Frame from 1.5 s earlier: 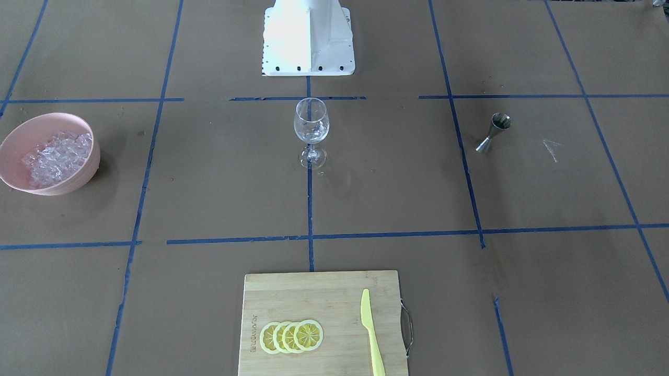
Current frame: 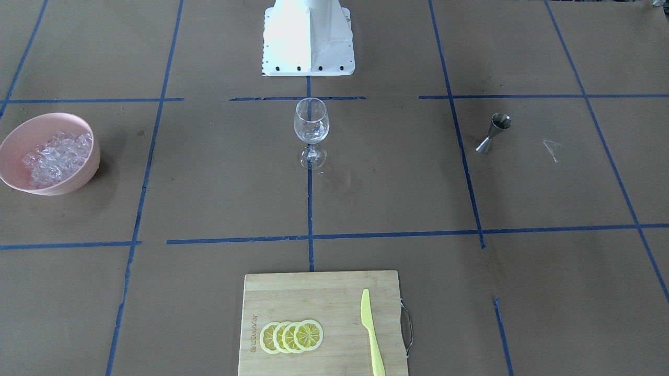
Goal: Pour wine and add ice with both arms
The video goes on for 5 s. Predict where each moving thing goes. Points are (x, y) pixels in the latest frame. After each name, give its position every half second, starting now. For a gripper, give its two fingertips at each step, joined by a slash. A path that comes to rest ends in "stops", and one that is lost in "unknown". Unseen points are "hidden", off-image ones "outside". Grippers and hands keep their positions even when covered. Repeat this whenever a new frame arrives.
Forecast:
robot's left gripper: outside outside outside outside (647, 160)/(608, 144) (599, 152)/(562, 141) (569, 143)/(536, 138) (546, 135)/(513, 130) (532, 130)/(500, 124) (515, 127)/(483, 120) (502, 128)/(469, 121)

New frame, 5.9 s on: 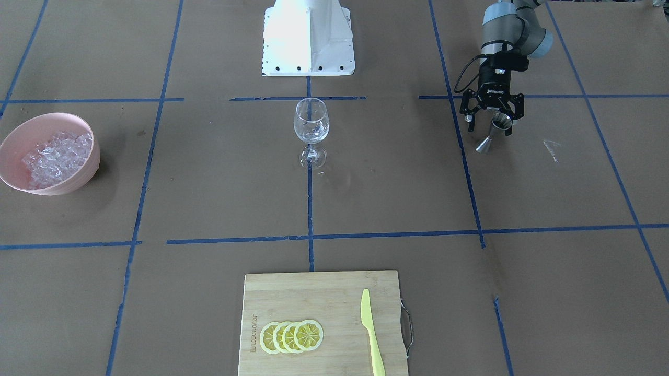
steel jigger: (493, 132) (493, 132) (493, 132) (493, 132) (493, 132) (494, 131) (491, 126) (470, 118) (450, 110) (431, 103) (419, 101)
robot's left gripper: (506, 135)/(472, 132) (510, 136)/(477, 134) (507, 139)/(477, 137) (506, 140)/(479, 138) (505, 141)/(480, 139) (497, 141)/(487, 140) (496, 139)/(489, 138) (484, 127)/(476, 125) (462, 116)/(453, 113) (432, 115)/(424, 112) (421, 114)/(413, 111)

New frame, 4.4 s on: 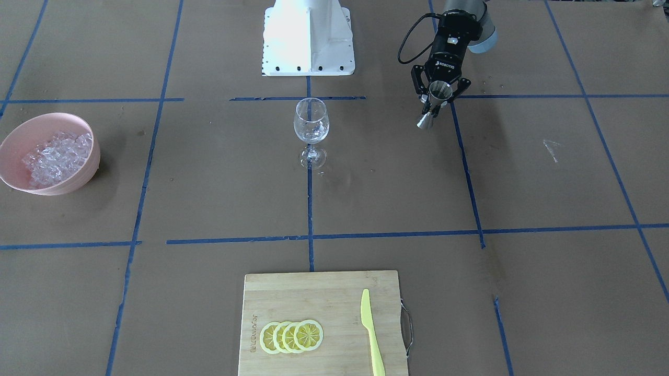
steel jigger: (434, 103) (422, 102) (403, 101) (381, 100) (359, 99) (349, 100) (346, 102) (343, 103) stops
robot's left gripper: (436, 115)/(427, 112) (425, 114)/(416, 111) (401, 115)/(393, 113) (375, 114)/(367, 113) (358, 111)/(350, 110) (350, 112)/(344, 112) (348, 108)/(344, 108) (351, 111)/(348, 112) (348, 115)/(346, 114) stops

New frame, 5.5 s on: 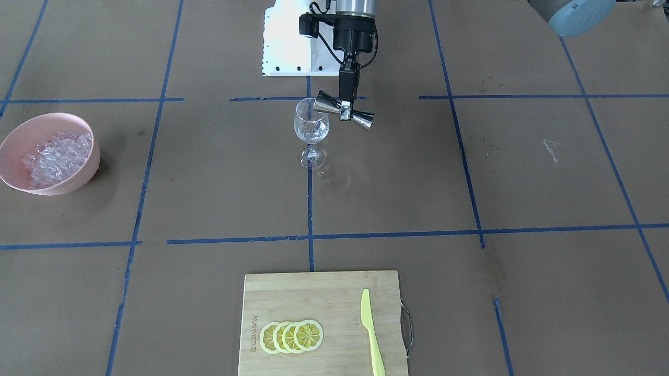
steel jigger: (342, 109) (343, 107) (344, 106) (356, 106) (394, 114) (441, 126) (488, 138) (494, 137) stops
robot's left gripper: (347, 119)/(348, 118) (348, 118)/(349, 117) (348, 115)/(349, 114) (360, 116)/(356, 114) (383, 119)/(376, 117) (427, 127)/(418, 125) (485, 147)/(477, 146) (509, 148)/(501, 148) (506, 147)/(498, 146) (499, 148)/(491, 147) (494, 146)/(486, 146)

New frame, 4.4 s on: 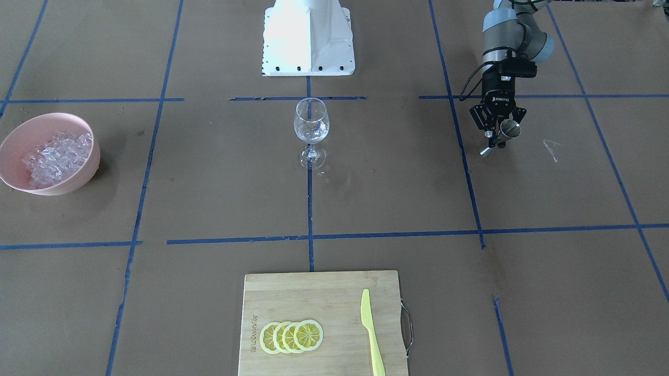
robot's left gripper: (501, 147)/(493, 147) (495, 147)/(487, 146) (493, 146)/(485, 146) (494, 147)/(485, 146) (502, 145)/(477, 143) (501, 141)/(471, 138) (507, 133)/(473, 127) (523, 122)/(490, 112) (561, 119)/(528, 104) (578, 119)/(545, 104) (580, 119)/(546, 103)
robot's right gripper: outside outside outside outside outside outside outside outside (6, 133)/outside (57, 138)/(18, 145) (67, 144)/(30, 149)

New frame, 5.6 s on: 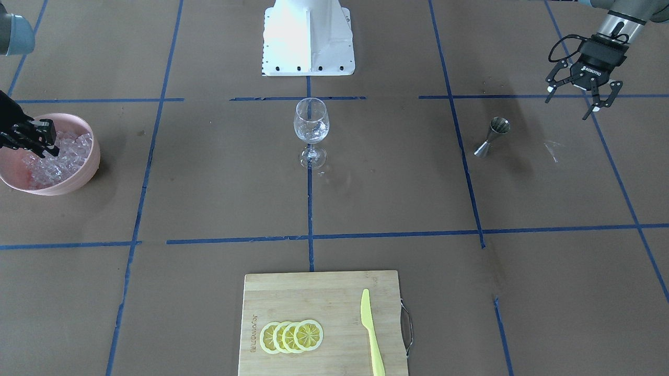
clear ice cube: (50, 156) (55, 156) (66, 154) (142, 141) (217, 127) (288, 115) (299, 123) (309, 130) stops
robot's left gripper: (582, 119)/(548, 103) (586, 116)/(551, 100) (606, 118)/(571, 101) (662, 141)/(619, 127) (666, 143)/(625, 127) (663, 140)/(622, 125) (663, 140)/(622, 124) (663, 140)/(622, 124) (664, 140)/(623, 125) (663, 143)/(623, 128) (666, 149)/(625, 136)
robot's right gripper: (56, 150)/(46, 151) (57, 148)/(47, 150) (66, 151)/(56, 152) (137, 150)/(127, 151) (232, 132)/(222, 134) (300, 107)/(290, 108) (314, 97)/(304, 99) (323, 94)/(298, 99) (289, 102)/(253, 107) (176, 128)/(138, 131) (53, 136)/(7, 142)

